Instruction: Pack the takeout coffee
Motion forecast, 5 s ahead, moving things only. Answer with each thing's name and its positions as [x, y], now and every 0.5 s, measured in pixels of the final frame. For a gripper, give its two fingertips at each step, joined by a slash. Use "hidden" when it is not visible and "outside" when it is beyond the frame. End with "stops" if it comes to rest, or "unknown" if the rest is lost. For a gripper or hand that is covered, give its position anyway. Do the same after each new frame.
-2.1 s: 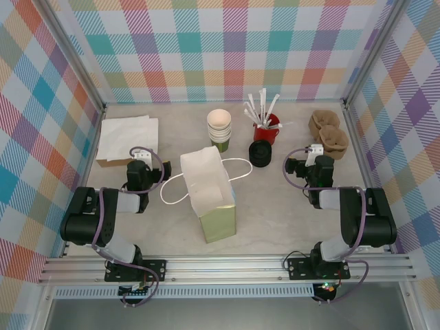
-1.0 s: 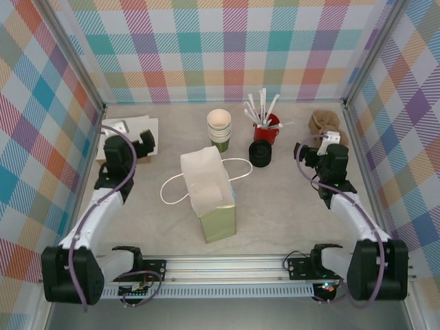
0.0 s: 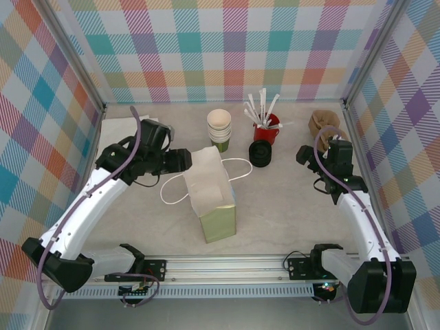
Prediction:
green and white paper bag: [209, 193] [192, 178] [178, 163] [177, 146] [175, 129] stops
green paper cup: [219, 124] [219, 124] [219, 124] [219, 124] [219, 124] [219, 124] [219, 124] [219, 124] [223, 117] [230, 119] [238, 166]
robot's left gripper: [172, 163]/[188, 161] [174, 150]/[174, 150] [160, 122]/[160, 122] [156, 97]/[156, 97] [144, 91]/[159, 88] [132, 117]/[152, 113] [162, 164]/[179, 159] [172, 166]/[189, 161] [173, 165]/[190, 160] [181, 149]/[198, 144] [188, 148]/[204, 143]
robot's right gripper: [303, 152]/[326, 162] [306, 153]/[329, 164] [304, 155]/[327, 165] [292, 142]/[311, 152] [252, 124]/[269, 131] [229, 110]/[241, 115] [226, 115]/[235, 118] [229, 117]/[231, 118] [230, 114]/[230, 114] [245, 108]/[245, 108] [251, 161]/[251, 161]

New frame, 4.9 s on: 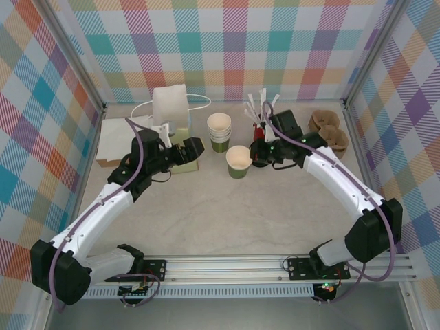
green paper cup: [239, 162] [236, 181] stops
black cup lid: [261, 149] [261, 149] [261, 149] [261, 149] [261, 149] [261, 149] [261, 149] [259, 148] [261, 151] [256, 148] [250, 147]
robot's left gripper: [187, 149]/[203, 144] [190, 149]/[206, 144] [190, 150]/[207, 144] [194, 151]/[210, 147] [201, 155]/[218, 150] [202, 155]/[219, 151] [202, 153]/[219, 149] [201, 154]/[219, 150] [206, 153]/[223, 148] [224, 149]/[238, 144] [240, 148]/[250, 144]
robot's right gripper: [251, 154]/[251, 154] [248, 174]/[248, 174] [246, 177]/[251, 178] [271, 155]/[281, 159] [273, 151]/[281, 155] [267, 152]/[274, 156] [267, 149]/[271, 152] [268, 149]/[270, 149] [270, 150]/[271, 150] [268, 146]/[268, 147] [260, 147]/[260, 147]

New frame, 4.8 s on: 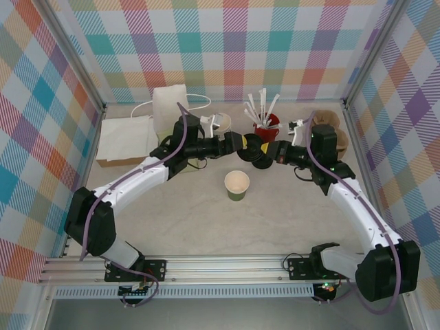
black cup lid: [250, 147] [250, 146] [249, 146] [249, 145] [253, 143] [253, 141] [240, 145] [235, 146] [237, 147] [241, 147] [242, 147]
robot's left gripper: [234, 147]/[246, 143] [242, 149]/[247, 147] [243, 148]/[245, 147] [239, 149]/[247, 147] [214, 140]/[231, 134] [205, 145]/[218, 127] [219, 151]/[228, 130] [226, 151]/[232, 134] [232, 146]/[236, 137] [233, 142]/[235, 138] [214, 145]/[220, 140]
robot's right gripper: [263, 147]/[263, 147] [259, 145]/[260, 145] [256, 145]/[262, 147] [251, 149]/[253, 150] [259, 145]/[262, 145] [260, 145]/[264, 143] [247, 145]/[251, 142] [242, 148]/[245, 146] [238, 150]/[244, 146] [238, 159]/[245, 152] [246, 153]/[258, 149]

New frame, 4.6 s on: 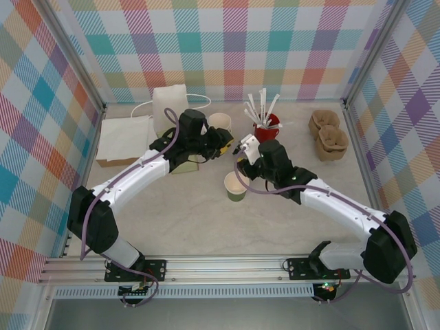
black cup lid: hidden hidden hidden [262, 155] [262, 155] [261, 156] [262, 154] [263, 153] [260, 151] [255, 149] [250, 148]
robot's left gripper: [230, 145]/[233, 140] [208, 144]/[216, 139] [190, 150]/[202, 145] [189, 150]/[201, 144] [189, 150]/[201, 144] [189, 149]/[201, 144] [189, 149]/[201, 144] [196, 150]/[208, 144] [215, 150]/[228, 144] [234, 151]/[247, 146] [241, 152]/[248, 148]
robot's right gripper: [238, 159]/[247, 152] [250, 153]/[262, 150] [265, 154]/[278, 154] [268, 154]/[277, 155] [269, 154]/[275, 154] [270, 156]/[273, 156] [271, 153]/[274, 153] [271, 158]/[274, 158] [269, 156]/[272, 156] [262, 151]/[264, 151] [255, 151]/[258, 151]

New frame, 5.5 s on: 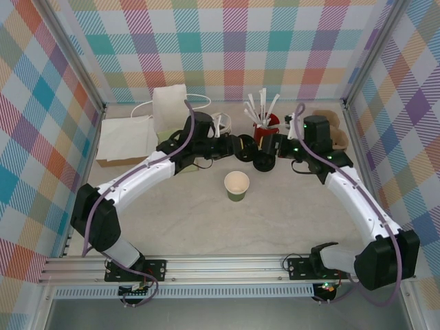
black cup lid: [245, 148] [246, 140] [248, 139] [247, 140] [238, 141] [229, 142] [229, 144] [231, 147] [230, 150] stops
robot's left gripper: [240, 147]/[243, 146] [242, 140]/[245, 139] [243, 139]/[247, 138] [224, 141]/[239, 137] [208, 142]/[220, 124] [222, 147]/[229, 129] [226, 143]/[229, 136] [232, 138]/[234, 135] [233, 141]/[234, 140] [233, 146]/[235, 145] [234, 145]/[236, 144]
robot's right gripper: [261, 142]/[270, 143] [252, 143]/[258, 146] [247, 146]/[249, 147] [250, 144]/[252, 145] [245, 142]/[249, 140] [235, 143]/[239, 140] [235, 148]/[240, 143] [231, 158]/[241, 147] [248, 159]/[266, 138] [235, 164]/[244, 138] [229, 165]/[235, 142]

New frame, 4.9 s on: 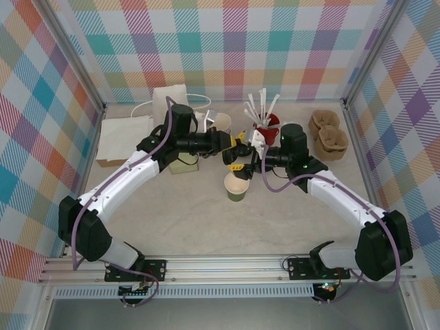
black cup lid: [230, 153] [230, 153] [232, 155] [234, 157] [238, 168] [237, 176] [237, 180] stops
robot's left gripper: [234, 145]/[235, 144] [234, 146]/[236, 145] [233, 146]/[236, 144] [227, 149]/[235, 144] [190, 154]/[204, 150] [168, 159]/[184, 154] [166, 160]/[182, 155] [166, 159]/[182, 154] [177, 163]/[193, 159] [209, 176]/[222, 172] [217, 185]/[230, 181]
robot's right gripper: [228, 166]/[235, 141] [228, 162]/[234, 141] [229, 160]/[233, 143] [232, 164]/[237, 148] [236, 174]/[244, 159] [236, 184]/[243, 169] [234, 186]/[239, 170] [234, 189]/[240, 170] [232, 185]/[241, 164] [245, 167]/[261, 160] [240, 173]/[253, 170]

